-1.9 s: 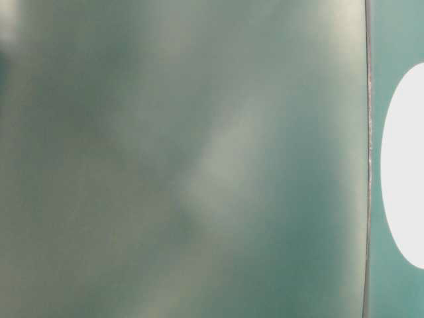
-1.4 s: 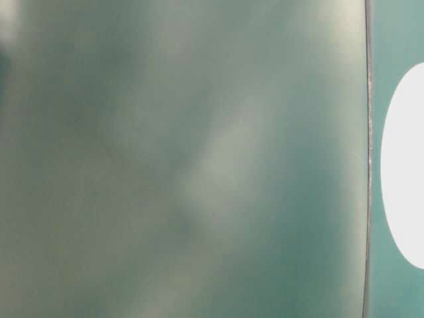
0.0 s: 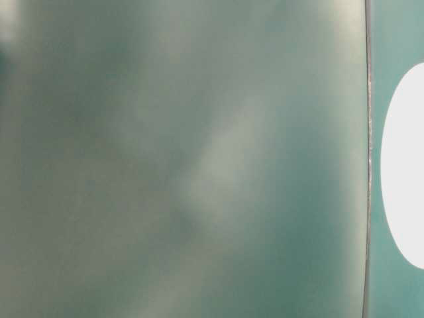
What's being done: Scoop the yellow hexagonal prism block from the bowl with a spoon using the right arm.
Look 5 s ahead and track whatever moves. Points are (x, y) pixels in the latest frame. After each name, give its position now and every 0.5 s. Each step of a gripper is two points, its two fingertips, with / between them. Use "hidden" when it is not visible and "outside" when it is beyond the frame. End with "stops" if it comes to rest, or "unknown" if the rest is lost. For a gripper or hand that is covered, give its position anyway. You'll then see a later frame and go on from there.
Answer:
red plastic spoon: hidden hidden (311, 24) (378, 26) hidden hidden hidden hidden hidden hidden hidden

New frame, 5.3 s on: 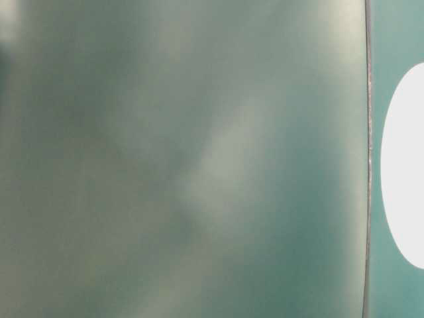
red plastic spoon: hidden hidden hidden hidden hidden hidden hidden hidden hidden (340, 43) (272, 65)
robot's right gripper: outside outside outside outside outside outside outside outside outside outside (228, 8)/(233, 27)

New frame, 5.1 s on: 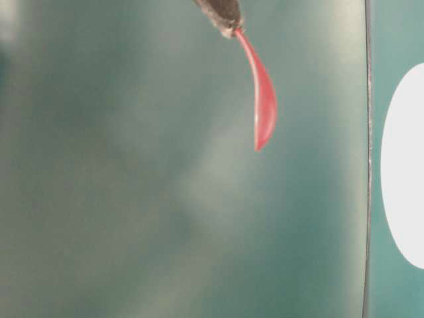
red plastic spoon: (257, 70) (247, 77) (298, 79) (359, 83) (374, 81) (388, 80) (394, 84) (394, 91) (398, 96) (401, 101) (402, 112)
robot's right gripper: (222, 15)/(227, 32) (205, 31)/(212, 45) (258, 33)/(259, 48) (343, 67)/(336, 76) (373, 63)/(362, 75) (377, 59)/(366, 71) (377, 72)/(365, 83) (377, 73)/(365, 84) (390, 73)/(377, 84) (394, 88)/(379, 97) (395, 105)/(379, 113)

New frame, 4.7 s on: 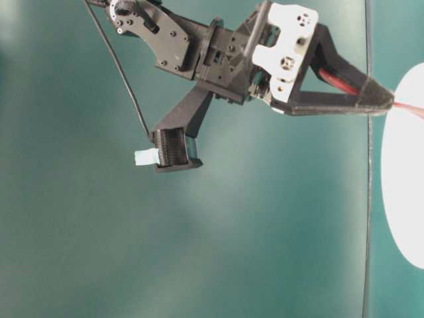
red plastic spoon: (401, 106) (403, 118) (402, 137) (399, 151) (410, 149) (409, 144) (407, 141) (399, 147) (373, 162) (303, 171) (231, 166)
yellow hexagonal block: hidden hidden hidden hidden hidden hidden hidden hidden (395, 228) (318, 229) (235, 213)
robot's right gripper: (393, 96)/(379, 104) (395, 111)/(380, 118) (391, 139)/(375, 142) (381, 157)/(366, 157) (396, 151)/(380, 151) (396, 142)/(381, 141) (396, 141)/(381, 141) (388, 143)/(374, 142) (353, 148)/(343, 146) (285, 152)/(279, 149) (209, 140)/(209, 137)

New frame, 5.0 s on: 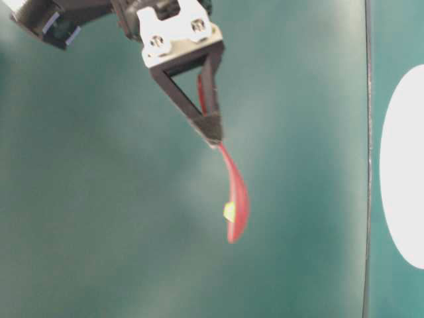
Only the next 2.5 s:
red plastic spoon: (229, 166) (201, 142) stops
yellow hexagonal block: (233, 212) (203, 188) stops
robot's right gripper: (207, 139)/(207, 136) (179, 113)/(183, 112) stops

